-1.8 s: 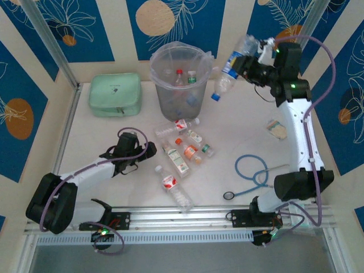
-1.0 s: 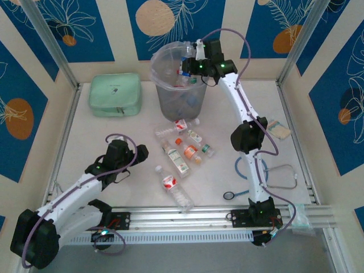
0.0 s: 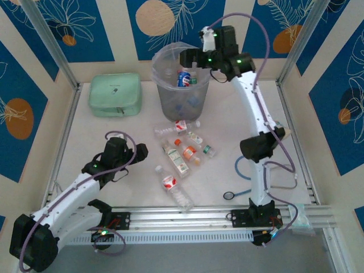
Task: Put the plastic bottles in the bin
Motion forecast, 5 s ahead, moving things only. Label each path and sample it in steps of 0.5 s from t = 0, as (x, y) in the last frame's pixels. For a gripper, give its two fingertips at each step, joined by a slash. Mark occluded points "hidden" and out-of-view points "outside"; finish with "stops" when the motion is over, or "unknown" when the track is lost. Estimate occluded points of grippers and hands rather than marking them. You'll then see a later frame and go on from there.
large clear bottle with red label: (175, 189) (175, 189) (175, 189) (172, 192) (170, 192) (159, 171) (146, 114) (163, 68) (178, 50) (189, 66) (190, 71)
robot's left gripper: (126, 151)/(143, 144) (140, 148)/(157, 142) (161, 172)/(176, 163) (166, 188)/(180, 179) (166, 187)/(176, 180) (160, 169)/(168, 163) (141, 106)/(151, 102) (157, 48)/(168, 46) (177, 41)/(187, 42) (186, 66)/(194, 69) (183, 64)/(202, 71)
robot's right gripper: (187, 51)/(207, 52) (220, 87)/(238, 89) (219, 120)/(238, 122) (220, 115)/(238, 118) (222, 116)/(240, 121) (219, 116)/(237, 121) (221, 116)/(238, 121) (223, 120)/(240, 126) (223, 125)/(241, 130) stops

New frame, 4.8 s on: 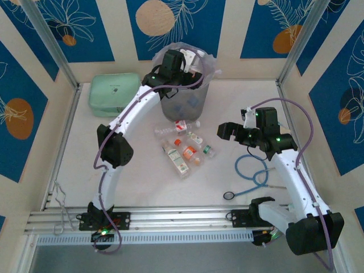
small bottle with green neck band: (200, 142) (200, 142) (200, 142) (200, 142) (202, 142) (204, 142) (213, 134) (221, 105) (209, 72) (203, 67) (197, 72)
robot's left gripper: (183, 66)/(201, 73) (178, 54)/(199, 61) (151, 87)/(173, 91) (147, 142)/(164, 139) (153, 147)/(169, 141) (156, 148)/(172, 143) (156, 147)/(172, 141) (154, 149)/(169, 144) (154, 145)/(168, 139) (149, 146)/(163, 141) (146, 149)/(160, 143)
robot's right gripper: (223, 125)/(241, 131) (223, 124)/(241, 130) (208, 136)/(224, 136) (195, 135)/(211, 132) (192, 138)/(207, 135) (196, 136)/(206, 135) (210, 129)/(220, 128) (222, 89)/(233, 91) (213, 52)/(222, 59) (207, 54)/(214, 62) (199, 59)/(206, 66)

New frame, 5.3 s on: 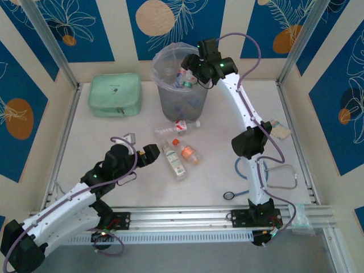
small bottle with green neck band: (191, 77) (189, 87) hidden hidden hidden hidden hidden hidden hidden hidden hidden
square bottle with white label: (175, 161) (175, 161) (175, 161) (175, 161) (174, 161) (174, 161) (171, 159) (166, 156) (166, 148) (175, 134) (182, 133)
robot's left gripper: (144, 150)/(158, 144) (143, 151)/(157, 145) (143, 153)/(157, 147) (144, 155)/(159, 149) (154, 154)/(170, 149) (168, 166)/(186, 159) (174, 169)/(187, 163) (175, 168)/(186, 163) (160, 155)/(172, 153) (170, 145)/(180, 148) (182, 148)/(190, 152)
robot's right gripper: (192, 59)/(203, 69) (193, 49)/(211, 62) (195, 62)/(204, 64) (197, 74)/(202, 75) (204, 58)/(216, 61) (235, 87)/(253, 96) (231, 99)/(246, 108) (226, 100)/(241, 108) (216, 104)/(232, 107) (191, 117)/(204, 116) (187, 116)/(194, 116)

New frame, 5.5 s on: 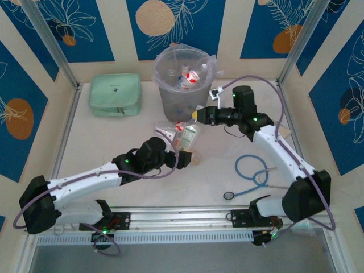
square bottle with white label: (190, 131) (217, 85) (201, 78) (185, 71) (177, 67) (179, 67) stops
robot's left gripper: (171, 141)/(190, 148) (150, 148)/(170, 150) (145, 153)/(164, 152) (141, 154)/(160, 152) (139, 156)/(158, 154) (141, 156)/(159, 154) (143, 157)/(162, 155) (151, 153)/(168, 149) (151, 137)/(167, 130) (150, 127)/(161, 120) (152, 125)/(162, 119)
robot's right gripper: (197, 108)/(202, 108) (238, 59)/(244, 59) (217, 36)/(224, 37) (189, 40)/(195, 40) (186, 46)/(192, 47) (187, 53)/(201, 56) (191, 55)/(205, 55) (202, 64)/(214, 65) (219, 102)/(229, 105) (210, 115)/(216, 123) (203, 119)/(209, 127)

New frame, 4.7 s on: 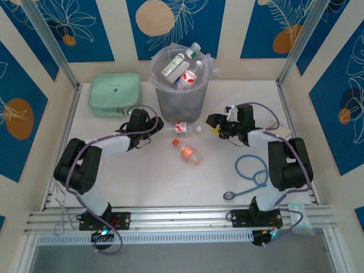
slim clear bottle with red label: (177, 129) (177, 129) (176, 128) (177, 128) (179, 128) (181, 129) (215, 115) (210, 97) (202, 79) (194, 69) (184, 75)
robot's left gripper: (150, 126)/(160, 119) (153, 124)/(161, 118) (154, 122)/(160, 117) (154, 125)/(160, 120) (156, 127)/(162, 122) (154, 132)/(163, 125) (153, 86)/(162, 79) (151, 79)/(159, 74) (153, 78)/(157, 76) (153, 77)/(154, 77) (152, 85)/(155, 85)
robot's right gripper: (208, 117)/(214, 125) (202, 119)/(208, 127) (196, 119)/(203, 127) (191, 119)/(197, 128) (186, 117)/(194, 126) (190, 118)/(194, 124) (228, 105)/(234, 111) (249, 99)/(257, 105) (241, 58)/(250, 61) (202, 58)/(211, 58) (191, 65)/(198, 65)

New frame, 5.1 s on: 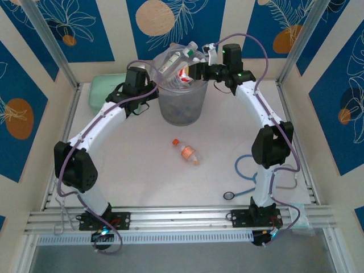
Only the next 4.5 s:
orange-capped bottle: (187, 152) (187, 152) (187, 152) (187, 152) (187, 153) (187, 153) (185, 150) (192, 129) (214, 71) (212, 45)
robot's left gripper: (152, 85)/(155, 84) (151, 87)/(156, 85) (149, 84)/(157, 81) (145, 85)/(156, 81) (132, 101)/(147, 95) (130, 129)/(146, 123) (131, 128)/(147, 121) (131, 130)/(147, 122) (134, 127)/(148, 120) (137, 100)/(152, 93)
robot's right gripper: (189, 65)/(197, 65) (186, 65)/(196, 65) (194, 67)/(211, 67) (211, 103)/(226, 100) (185, 150)/(201, 141) (181, 154)/(193, 146) (185, 147)/(193, 143) (188, 132)/(195, 128) (224, 62)/(232, 59) (213, 45)/(219, 42)

